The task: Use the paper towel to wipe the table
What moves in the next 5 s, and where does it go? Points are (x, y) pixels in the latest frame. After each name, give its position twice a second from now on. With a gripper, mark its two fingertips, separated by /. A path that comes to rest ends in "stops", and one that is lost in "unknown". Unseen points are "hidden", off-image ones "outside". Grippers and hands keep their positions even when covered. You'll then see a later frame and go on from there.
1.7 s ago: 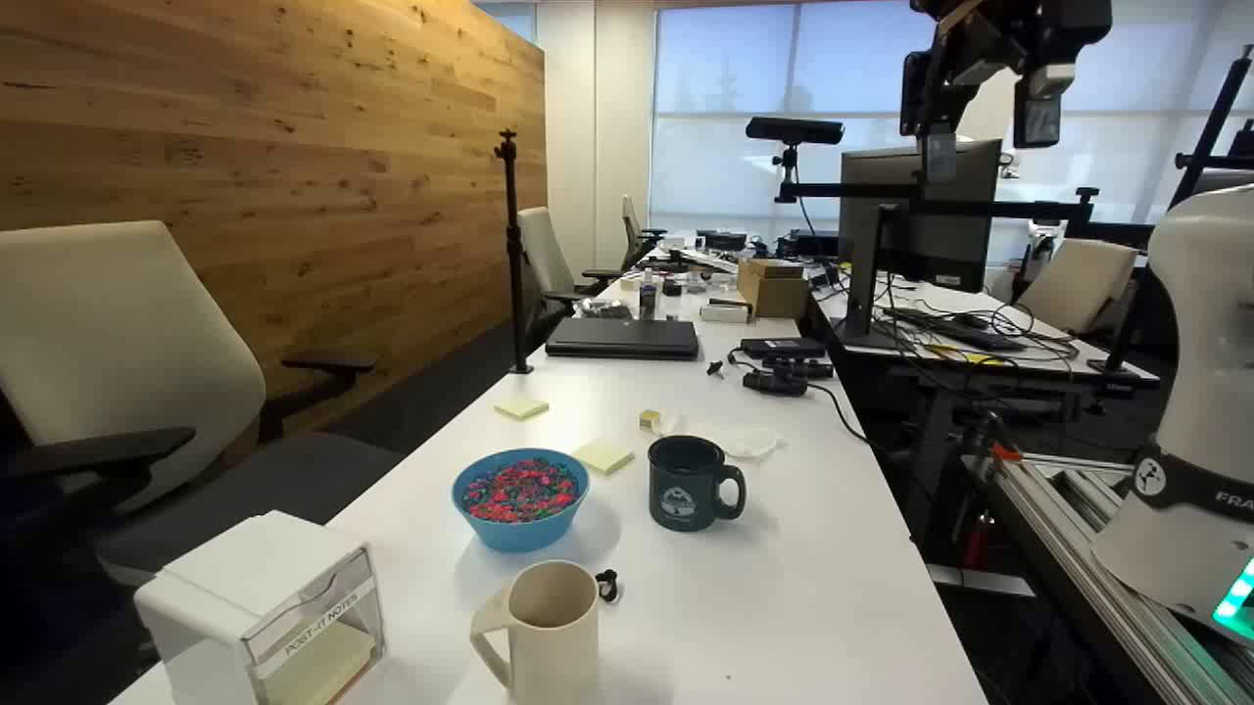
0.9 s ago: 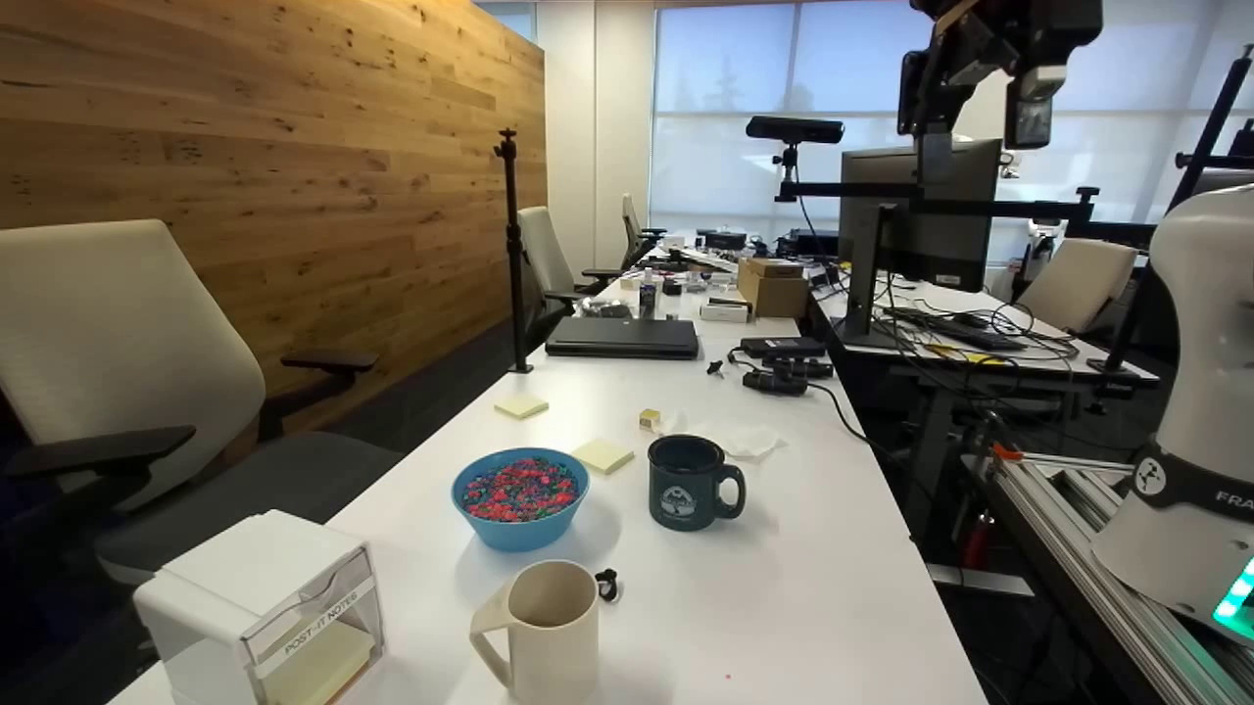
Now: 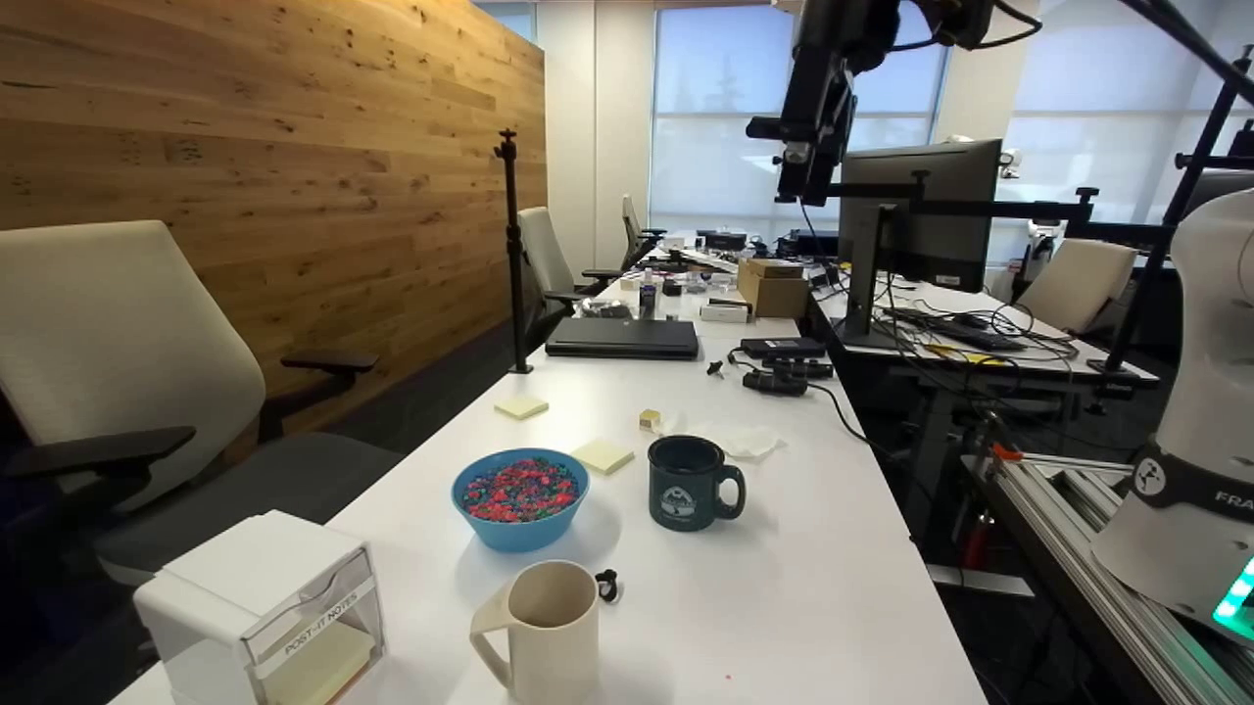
gripper: (810, 204)/(788, 195) (809, 217)/(772, 213) (800, 232)/(751, 226) (796, 243)/(746, 238) (795, 249)/(742, 245) (786, 302)/(728, 303) (791, 329)/(736, 335) (794, 328)/(743, 337) (786, 328)/(736, 335) (777, 328)/(727, 333) (765, 337)/(729, 349)

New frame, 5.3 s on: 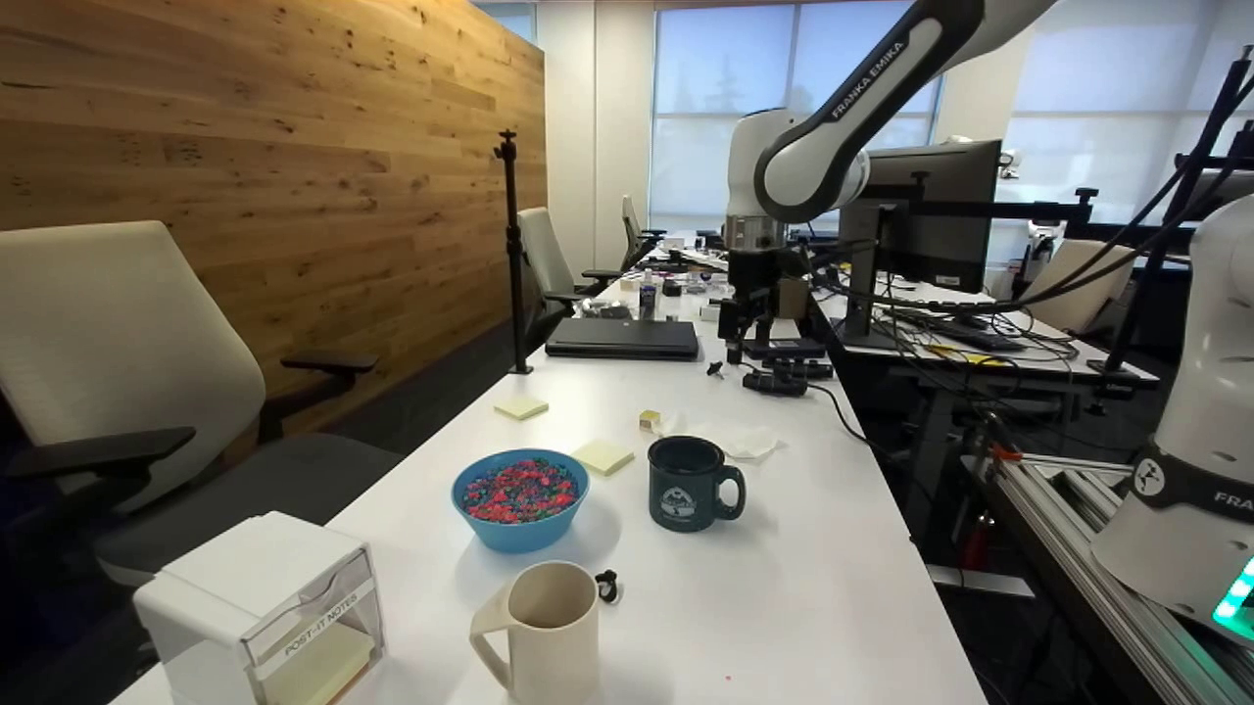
gripper: (762, 345)/(736, 361) (757, 357)/(746, 377) (745, 363)/(731, 384) (739, 368)/(722, 389) (744, 378)/(725, 398) (740, 381)/(718, 401) (737, 406)/(707, 423) (732, 416)/(694, 427) (731, 424)/(690, 433) (721, 432)/(693, 438) (705, 432)/(699, 433)

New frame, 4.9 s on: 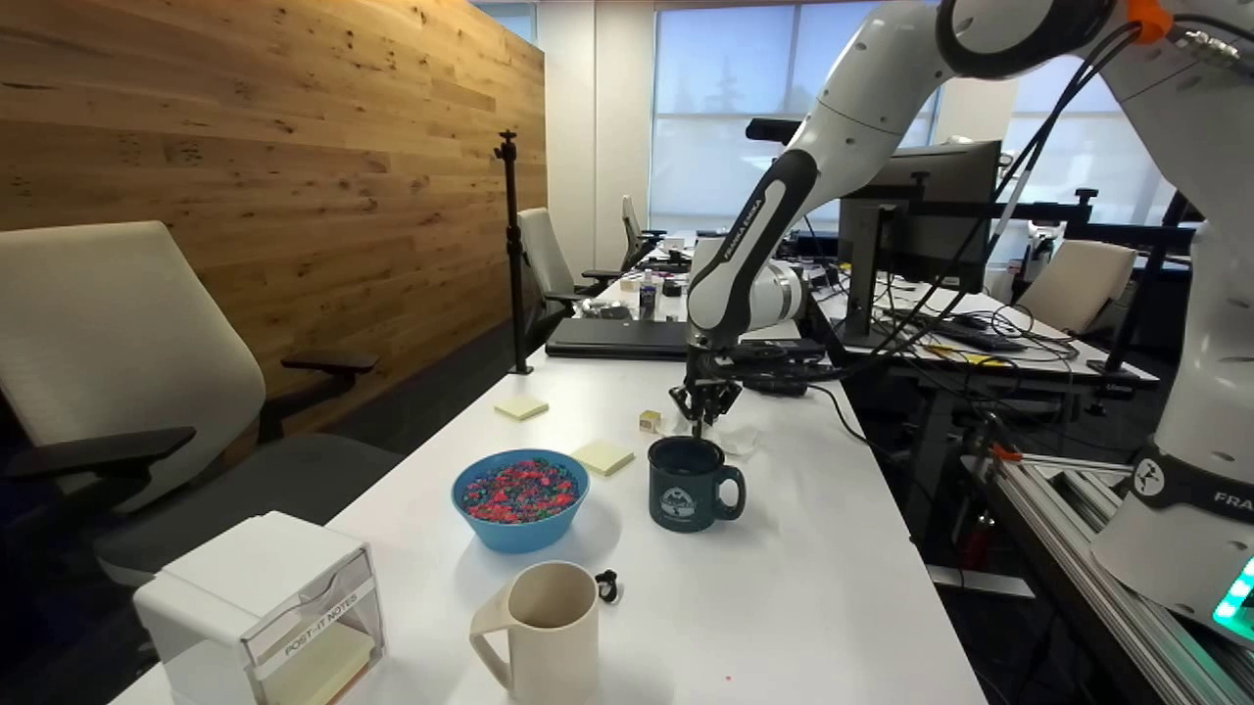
white paper towel: (715, 437) (713, 437) (707, 437) (715, 450) (731, 460) (753, 467) (769, 474) (773, 473) (765, 460) (751, 443) (740, 439)
gripper: (707, 432)/(698, 434) (701, 433)/(700, 433) (695, 438)/(694, 438) (695, 446)/(695, 446) (718, 458)/(717, 458) (739, 467)/(739, 468) (752, 474)/(752, 475) (760, 476)/(760, 477) (752, 448)/(751, 449) (742, 431)/(741, 431) (732, 431)/(731, 432)

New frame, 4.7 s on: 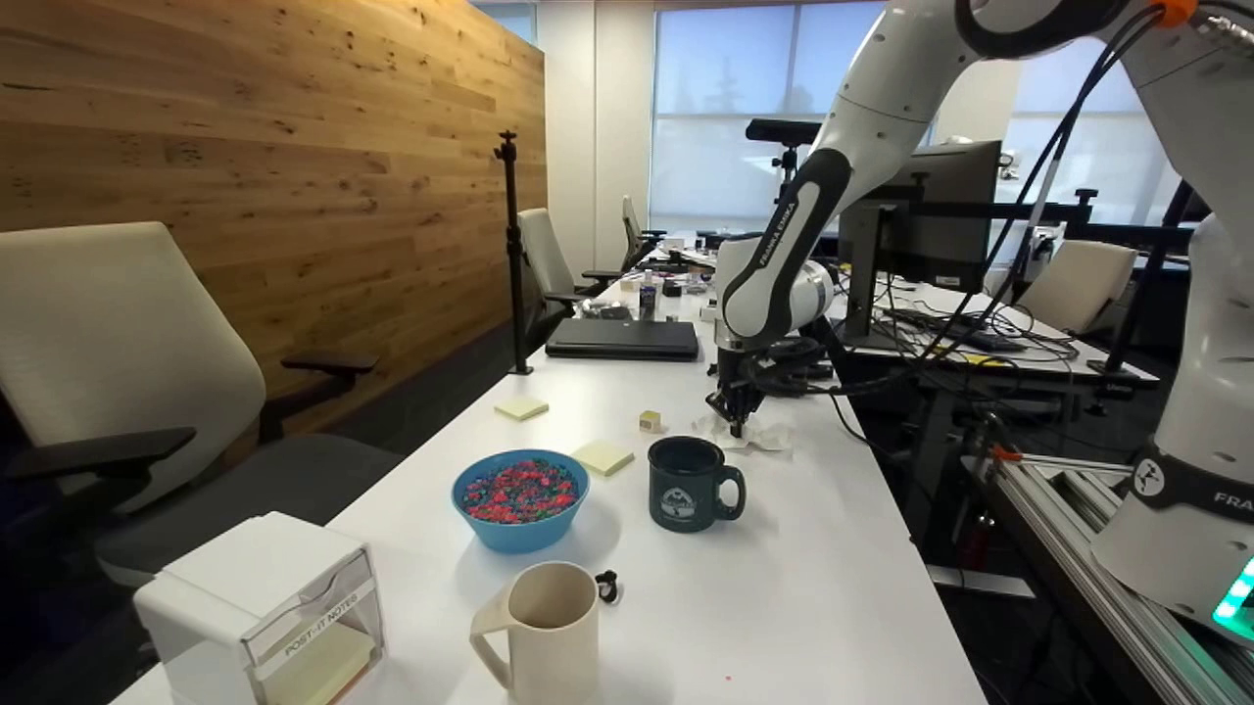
white paper towel: (745, 435) (736, 442) (728, 449) (734, 462) (752, 466) (769, 454) (757, 439) (737, 441) (723, 449) (730, 458) (754, 463)
gripper: (738, 432)/(737, 432) (726, 435)/(725, 435) (712, 447)/(712, 447) (716, 460)/(716, 461) (739, 466)/(738, 467) (759, 452)/(759, 453) (753, 433)/(752, 434) (722, 439)/(721, 440) (703, 450)/(702, 450) (712, 459)/(711, 460) (743, 467)/(742, 468)

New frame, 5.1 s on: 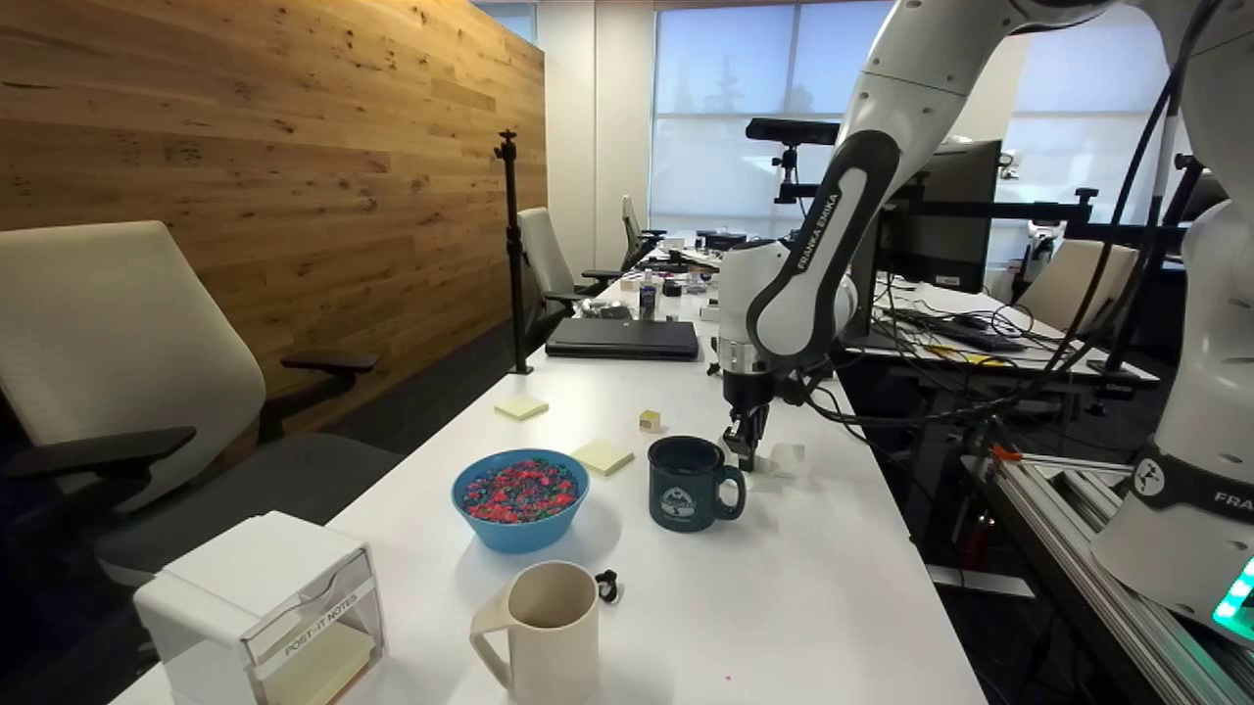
gripper: (747, 466)/(747, 467) (756, 453)/(756, 454) (752, 445)/(752, 445) (749, 440)/(743, 445) (747, 430)/(728, 447) (737, 408)/(707, 428) (734, 375)/(703, 391) (726, 364)/(698, 380) (710, 368)/(687, 387) stops

